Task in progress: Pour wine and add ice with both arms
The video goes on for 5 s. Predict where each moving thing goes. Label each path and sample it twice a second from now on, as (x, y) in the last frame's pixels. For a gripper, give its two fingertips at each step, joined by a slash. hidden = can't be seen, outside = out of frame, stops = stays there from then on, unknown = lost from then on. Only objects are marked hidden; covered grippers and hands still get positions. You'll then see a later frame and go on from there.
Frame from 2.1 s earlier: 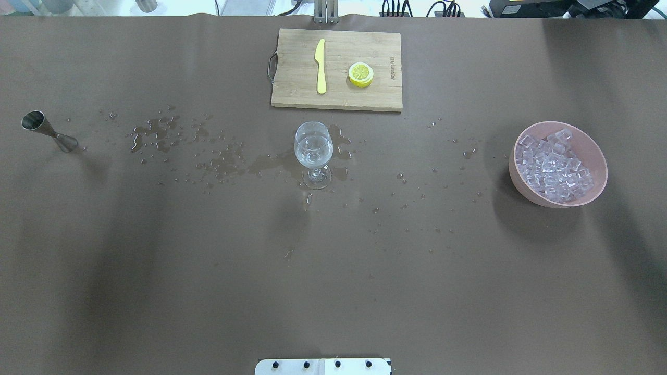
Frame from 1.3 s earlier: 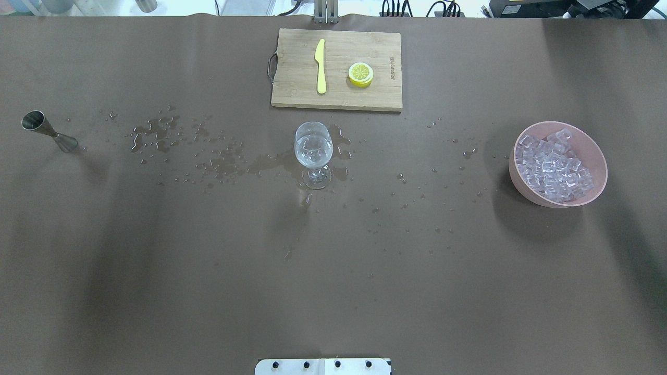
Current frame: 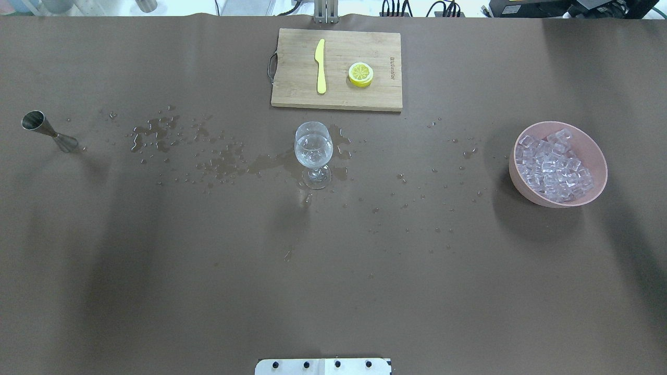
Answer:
robot's left gripper: outside outside outside outside outside outside outside/(14, 115) outside/(12, 118) outside/(20, 123) (6, 120)/(40, 134) (21, 124)/(55, 137)

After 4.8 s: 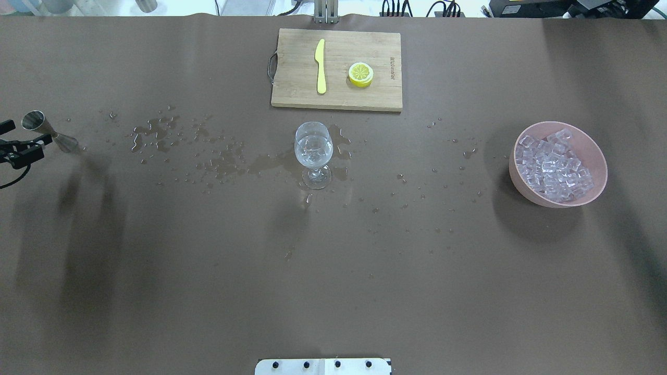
steel jigger: (49, 131) (49, 131) (49, 131) (49, 131) (49, 131) (50, 131) (54, 126) (89, 114) (123, 90) (164, 83) (221, 91)
robot's left gripper: (16, 124)/(50, 137) (32, 118)/(67, 130) (33, 119)/(68, 130) (34, 122)/(69, 133) (40, 124)/(75, 135) (50, 125)/(74, 132) (63, 122)/(71, 125) (103, 113)/(110, 117) (132, 85)/(141, 89) (176, 84)/(186, 87) (225, 88)/(235, 94)

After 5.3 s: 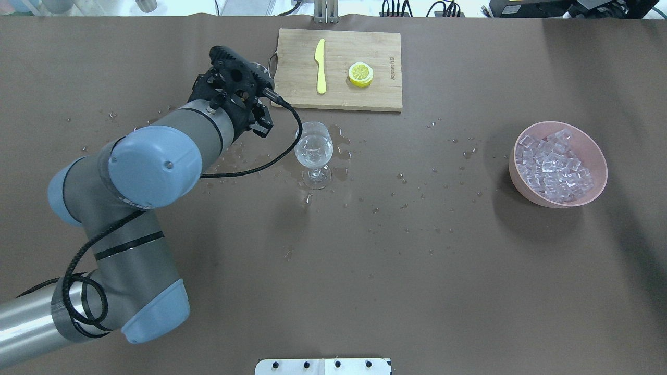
steel jigger: (251, 95) (260, 112) (267, 126) (270, 127) (276, 125) (277, 122) (275, 118) (273, 111) (254, 110) (200, 100) (130, 100)
robot's left gripper: (246, 89)/(256, 96) (262, 106)/(270, 115) (266, 119)/(271, 129) (267, 119)/(271, 130) (273, 115)/(275, 126) (276, 112)/(276, 123) (273, 108)/(272, 119) (272, 102)/(271, 113) (250, 99)/(255, 109) (197, 90)/(206, 97) (131, 90)/(139, 95)

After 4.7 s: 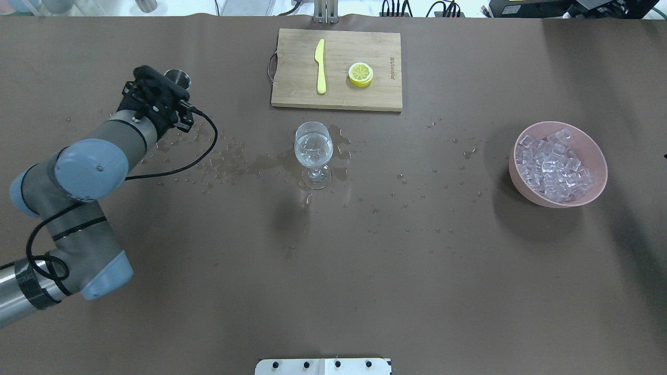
steel jigger: (175, 95) (101, 104) (52, 125) (34, 143) (32, 153) (40, 158) stops
robot's left gripper: (172, 88)/(182, 94) (106, 99)/(115, 104) (60, 124)/(68, 129) (48, 142)/(56, 146) (45, 150)/(53, 154) (41, 150)/(58, 159) (25, 151)/(56, 167) outside/(29, 182) outside outside outside
robot's right gripper: outside outside (666, 158)/outside (666, 158)/outside (666, 157)/outside (665, 158)/outside (665, 158)/outside (664, 158)/outside (664, 157)/outside (661, 150)/outside (641, 133)/outside

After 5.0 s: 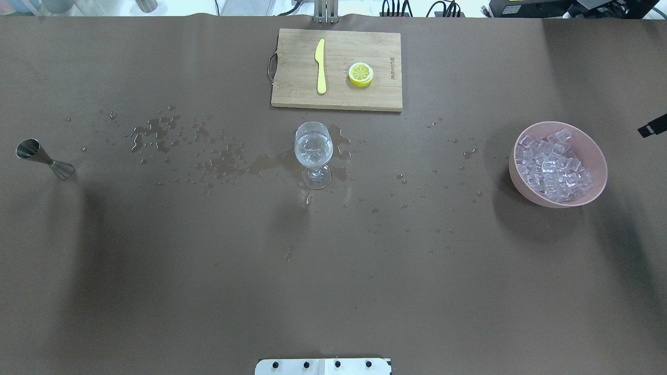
clear ice cube: (546, 167) (546, 167) (546, 167) (546, 167) (546, 167) (544, 167) (543, 167) (543, 166) (537, 158) (472, 141) (415, 130)
robot's right gripper: (642, 133)/outside (597, 135)/(628, 121) (557, 153)/(590, 143) (545, 167)/(577, 157) (539, 172)/(566, 163) (535, 169)/(557, 162) (535, 168)/(554, 162) (538, 168)/(550, 164) (534, 158)/(546, 155) (485, 127)/(498, 127) (389, 129)/(403, 133)

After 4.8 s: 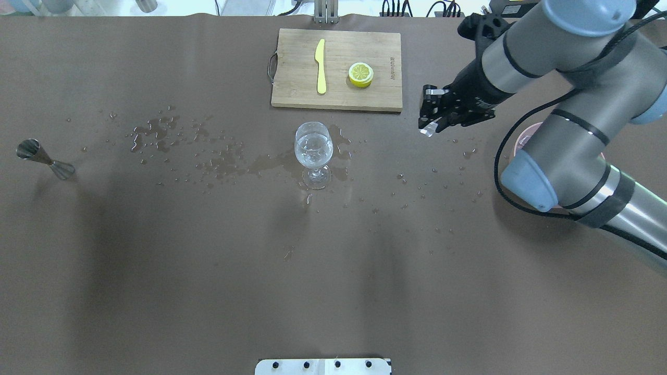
clear ice cube: (428, 130) (388, 130) (348, 129) (314, 130) (314, 137) (314, 144) (314, 150) stops
robot's right gripper: (421, 125)/(435, 128) (338, 126)/(354, 131) (310, 126)/(325, 131) (304, 125)/(320, 130) (292, 117)/(332, 130) (357, 122)/(399, 135) (479, 114)/(518, 120) (605, 117)/(639, 112) (653, 120)/outside (649, 110)/outside (637, 111)/outside

